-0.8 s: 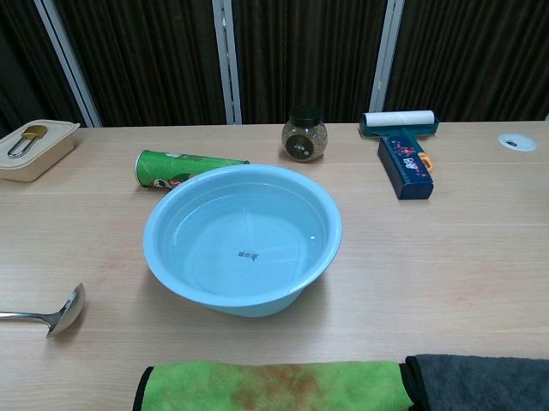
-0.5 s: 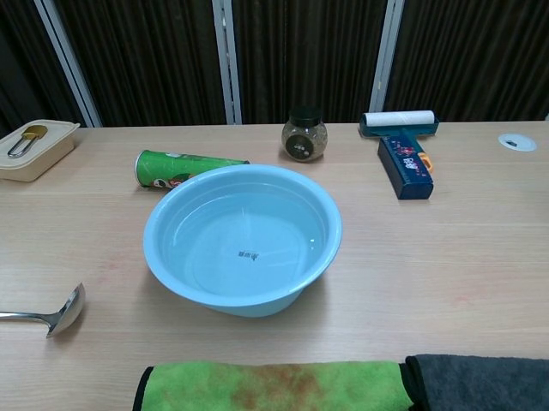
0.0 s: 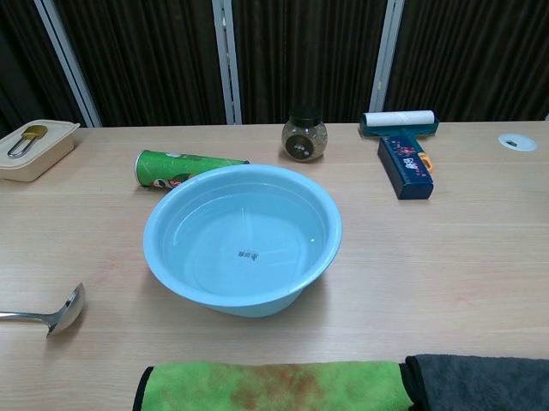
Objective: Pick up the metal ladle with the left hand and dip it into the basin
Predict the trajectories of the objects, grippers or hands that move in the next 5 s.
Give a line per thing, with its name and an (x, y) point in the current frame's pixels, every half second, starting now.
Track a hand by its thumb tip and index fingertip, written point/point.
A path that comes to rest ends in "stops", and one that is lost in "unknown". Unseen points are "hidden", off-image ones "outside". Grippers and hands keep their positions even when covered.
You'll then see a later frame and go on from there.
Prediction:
metal ladle: (50, 314) (50, 314) (50, 314) (50, 314) (50, 314) (50, 315) (54, 325) (59, 332) (64, 335) (70, 334) (83, 312)

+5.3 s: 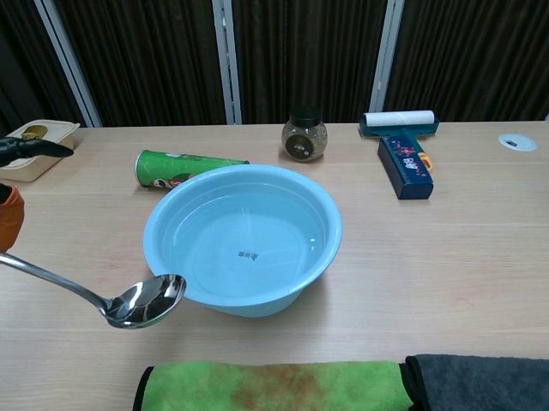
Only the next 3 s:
metal ladle: (94, 293) (118, 233) (160, 224) (194, 234) (197, 229) (194, 229) (182, 218)
left robot hand: (0, 255)/(4, 245) (39, 208)/(46, 196) (106, 207)/(112, 198) (146, 219)/(151, 210) (149, 218)/(154, 210) (148, 220)/(153, 211) (133, 204)/(137, 194)

